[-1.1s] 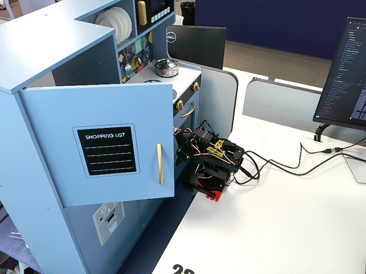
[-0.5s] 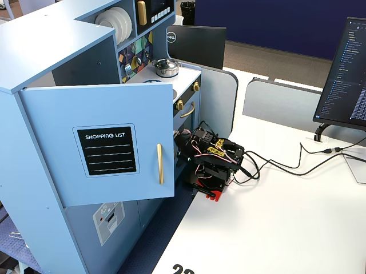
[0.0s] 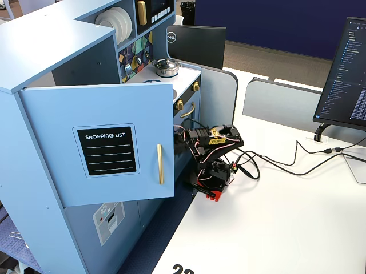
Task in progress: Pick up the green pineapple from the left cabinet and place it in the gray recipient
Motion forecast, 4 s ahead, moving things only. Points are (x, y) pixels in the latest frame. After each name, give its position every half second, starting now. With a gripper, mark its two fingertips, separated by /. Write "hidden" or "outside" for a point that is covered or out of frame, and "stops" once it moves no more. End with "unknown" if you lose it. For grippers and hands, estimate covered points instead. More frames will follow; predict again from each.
black robot gripper: (148, 155)/(150, 145) (132, 146)/(135, 134) (117, 141)/(120, 133) (124, 137)/(126, 130) (129, 128)/(133, 121) (133, 101)/(138, 94) (139, 84)/(145, 78) (150, 113)/(153, 106) (162, 141)/(162, 134)

